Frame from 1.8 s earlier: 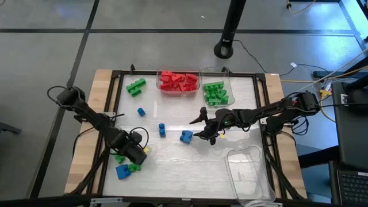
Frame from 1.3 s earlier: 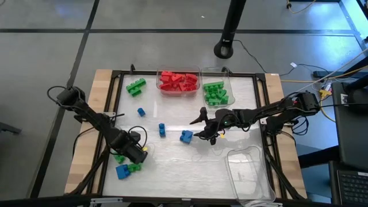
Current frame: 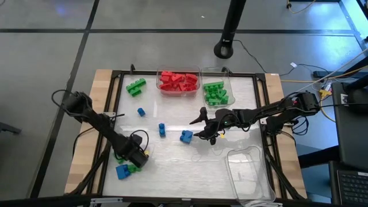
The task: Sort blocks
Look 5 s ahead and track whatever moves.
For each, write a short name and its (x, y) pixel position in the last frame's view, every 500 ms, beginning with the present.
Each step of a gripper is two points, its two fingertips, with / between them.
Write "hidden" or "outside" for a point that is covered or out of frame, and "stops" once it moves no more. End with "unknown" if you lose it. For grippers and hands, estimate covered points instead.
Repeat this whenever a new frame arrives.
blue block: (122, 171) (122, 171) (114, 187) stops
robot's left gripper: (130, 153)/(138, 157) (132, 151)/(138, 157) (134, 153)/(136, 155) (135, 152)/(135, 152) (142, 155)/(142, 155) (152, 151)/(152, 159) (140, 169)/(143, 180) (134, 166)/(139, 176) (135, 167)/(140, 177) (135, 166)/(139, 176) (136, 167)/(138, 173)

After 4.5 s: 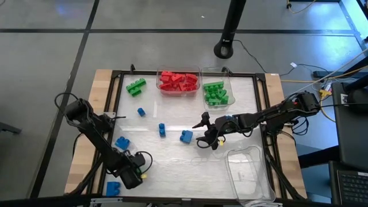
green block: hidden hidden (141, 165) (158, 147) (177, 126) (197, 105) (213, 87) stops
robot's left gripper: (135, 166)/(139, 176) (136, 167)/(138, 173) (141, 164)/(142, 169) (162, 144)/(162, 150) (190, 110)/(191, 116) (215, 88)/(216, 94) (213, 85)/(216, 93) (190, 106)/(193, 117) (155, 136)/(161, 147) (129, 158)/(139, 164) (124, 160)/(134, 164)
robot's right gripper: (196, 138)/(192, 128) (196, 138)/(192, 128) (196, 138)/(192, 128) (199, 135)/(196, 124) (207, 117)/(208, 105) (209, 106)/(213, 94) stops

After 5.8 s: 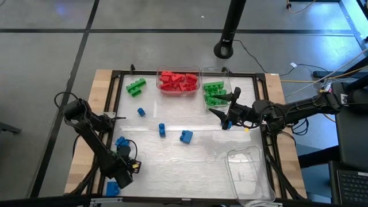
green block: hidden hidden hidden hidden (162, 148) (183, 124) (205, 101) (214, 92) stops
robot's left gripper: (122, 161)/(132, 164) (125, 160)/(133, 163) (128, 160)/(133, 163) (137, 159)/(141, 164) (160, 144)/(164, 150) (187, 115)/(190, 121) (201, 90)/(204, 94) (213, 80)/(217, 85) (205, 84)/(209, 92) (178, 97)/(182, 108) (149, 127)/(155, 137)
robot's right gripper: (209, 108)/(213, 96) (209, 108)/(213, 96) (209, 108)/(213, 96) (209, 108)/(213, 96) (209, 109)/(213, 96) (209, 107)/(214, 94) (218, 101)/(224, 88) (218, 102)/(224, 89) (217, 102)/(223, 89) (217, 105)/(222, 92) (217, 106)/(222, 93)

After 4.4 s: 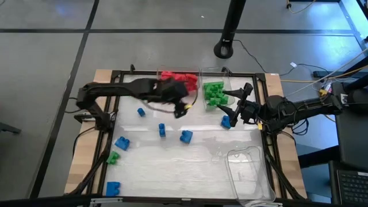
robot's left gripper: (184, 92)/(188, 103) (154, 122)/(159, 133) (134, 141)/(142, 150) (119, 144)/(127, 152) (115, 150)/(122, 158) (113, 151)/(120, 159) (113, 154)/(121, 161) (113, 157)/(120, 164) (110, 159)/(116, 166) (112, 159)/(116, 164) (113, 160)/(117, 165)

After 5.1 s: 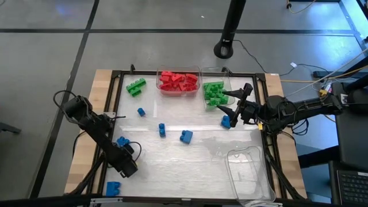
green block: hidden hidden hidden hidden (201, 98) (214, 87) (217, 88) stops
robot's left gripper: (115, 161)/(118, 165) (124, 164)/(128, 169) (152, 154)/(155, 160) (186, 128)/(187, 134) (202, 98)/(204, 104) (214, 86)/(216, 91) (211, 86)/(215, 94) (179, 75)/(184, 83) (145, 76)/(152, 82) (138, 84)/(145, 90) (135, 86)/(141, 92)

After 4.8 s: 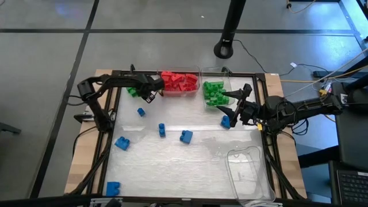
green block: (135, 91) (135, 91) (135, 91) (135, 91) (135, 91) (135, 91) hidden (188, 87) (206, 88) (211, 89) (214, 89)
robot's left gripper: (136, 85)/(142, 92) (134, 86)/(140, 92) (132, 87)/(137, 91) (136, 87)/(138, 89) (137, 87)/(137, 88) (140, 89)/(140, 89) (164, 87)/(165, 87) (188, 86)/(188, 86) (209, 84)/(209, 84) (211, 86)/(213, 90) (210, 84)/(213, 91)

